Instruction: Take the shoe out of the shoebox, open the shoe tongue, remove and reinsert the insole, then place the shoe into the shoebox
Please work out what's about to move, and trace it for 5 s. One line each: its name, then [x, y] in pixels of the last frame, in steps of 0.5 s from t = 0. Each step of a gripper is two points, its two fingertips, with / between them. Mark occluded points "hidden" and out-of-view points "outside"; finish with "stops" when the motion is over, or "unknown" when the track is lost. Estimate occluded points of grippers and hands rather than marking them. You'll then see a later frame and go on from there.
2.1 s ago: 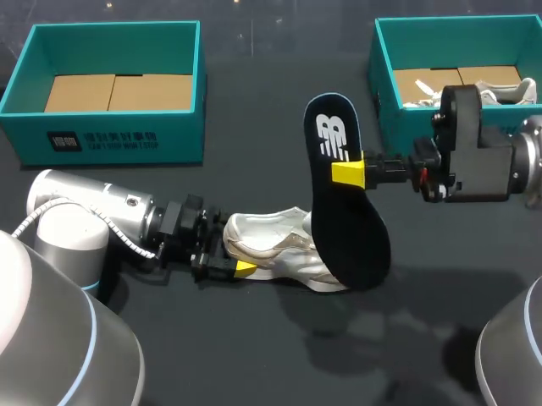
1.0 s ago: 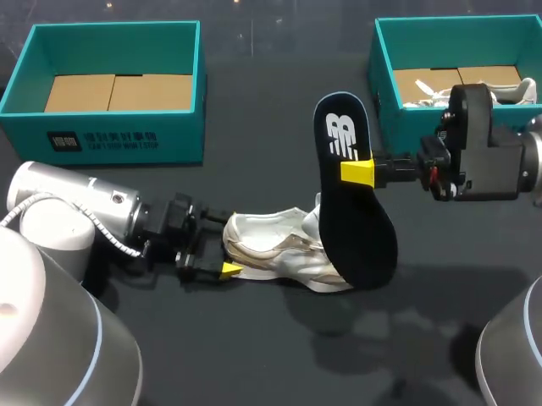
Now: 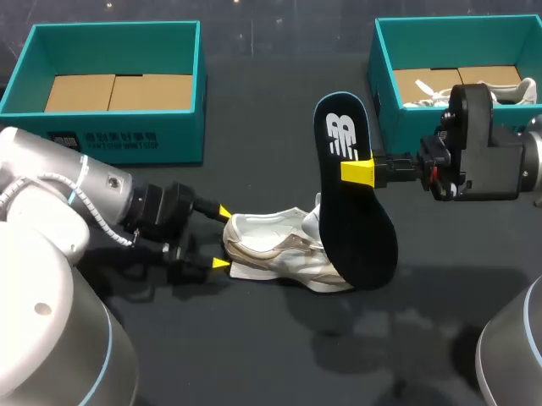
robot's left gripper: [231, 225]/[227, 265] [224, 214]/[219, 254] [234, 212]/[224, 254] [241, 213]/[231, 253] [247, 213]/[238, 253] [250, 209]/[241, 249] [261, 192]/[252, 233] [274, 189]/[265, 229] [279, 201]/[271, 236] [289, 213]/[285, 235] [288, 226]/[288, 227]

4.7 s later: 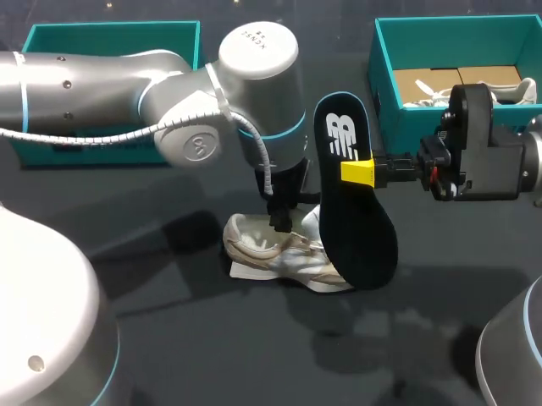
white and beige sneaker: [296, 251] [296, 249] [296, 239] [290, 234] [281, 233] [270, 230] [271, 235] [274, 241] [277, 245] [283, 248] [286, 249]
robot's left gripper: [291, 218]/[287, 234] [289, 226]/[288, 228] [294, 212]/[293, 213] [288, 208]/[287, 209] [281, 205]/[279, 205] [280, 202]/[278, 202] [281, 212]/[280, 213] [282, 216]/[280, 216] [286, 220]/[284, 220] [292, 224]/[290, 224] [299, 227]/[298, 228]

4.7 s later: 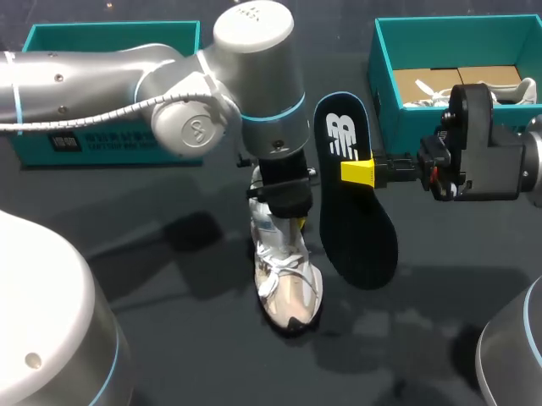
black and blue insole: [353, 193] [353, 193] [353, 193] [353, 193] [353, 193] [353, 193] [353, 193] [353, 193] [353, 193] [365, 181] [372, 167]
robot's left gripper: [296, 226]/[295, 226] [301, 229]/[299, 229] [319, 225]/[293, 230] [335, 195]/[291, 209] [324, 168]/[281, 188] [330, 142]/[290, 166] [324, 136]/[290, 166] [324, 113]/[303, 147] [313, 101]/[303, 141] [308, 96]/[302, 137] [308, 95]/[301, 136]
robot's right gripper: [340, 172]/[339, 171] [340, 172]/[339, 171] [340, 172]/[339, 171] [340, 172]/[339, 171] [340, 172]/[339, 171] [340, 172]/[339, 171] [340, 172]/[339, 171] [340, 172]/[339, 171] [340, 172]/[339, 171] [348, 164]/[348, 163] [362, 138]/[362, 138]

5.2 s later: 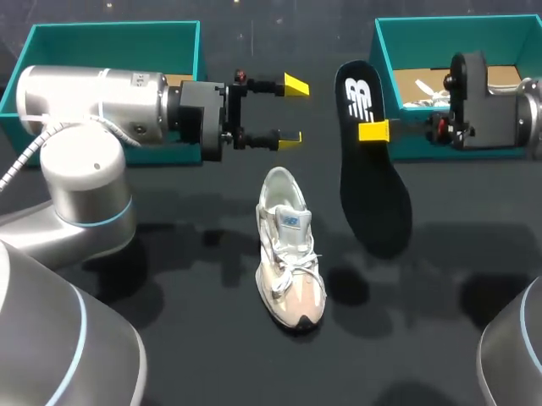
black and blue insole: [371, 162] [376, 152] [378, 145] [374, 143] [365, 144] [353, 143] [343, 142] [338, 140] [333, 138] [328, 136] [328, 136]
robot's left gripper: [307, 95]/[301, 136] [308, 95]/[301, 136] [308, 95]/[302, 136] [308, 95]/[301, 137] [304, 100]/[298, 140] [307, 107]/[300, 146] [315, 114]/[309, 145] [318, 119]/[314, 139] [321, 121]/[318, 137] [326, 122]/[322, 137] [329, 126]/[327, 135]
robot's right gripper: [358, 134]/[358, 133] [361, 118]/[362, 119] [367, 105]/[367, 106] [361, 103]/[361, 105] [353, 105]/[353, 107] [344, 100]/[344, 102] [327, 100]/[327, 102] [324, 99]/[324, 101] [325, 98]/[325, 101] [323, 102]/[323, 104] [321, 102]/[322, 105]

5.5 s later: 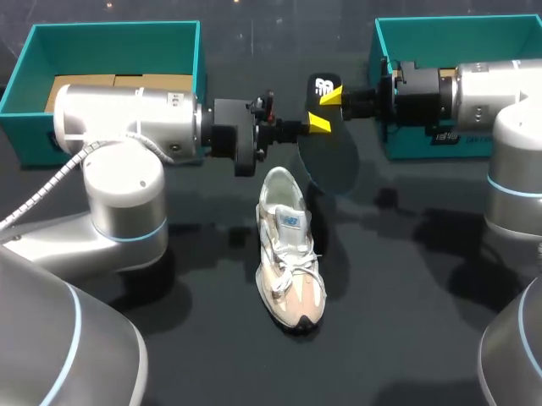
black and blue insole: [328, 136] [309, 141] [290, 146] [281, 137] [275, 124] [268, 112] [265, 108] [266, 106] [265, 110] [265, 119] [266, 138]
robot's left gripper: [329, 130]/[328, 132] [314, 128]/[314, 130] [290, 138]/[289, 140] [275, 139]/[275, 142] [273, 132]/[273, 135] [271, 122]/[271, 124] [267, 120]/[267, 122] [268, 113]/[268, 113] [268, 114]/[268, 114] [264, 116]/[263, 115] [264, 130]/[264, 128]
robot's right gripper: [320, 103]/[320, 105] [324, 92]/[325, 121] [343, 93]/[340, 133] stops

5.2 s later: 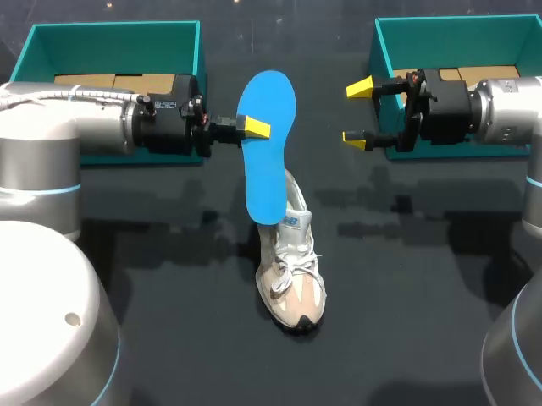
black and blue insole: [267, 145] [272, 152] stops
robot's right gripper: [346, 95]/[342, 135] [346, 96]/[343, 135] [349, 89]/[353, 127] [342, 65]/[364, 104] [317, 63]/[355, 98] [290, 67]/[339, 93] [267, 72]/[323, 91] [247, 77]/[306, 88] [232, 91]/[292, 95] [221, 88]/[281, 93] [255, 94]/[315, 106]

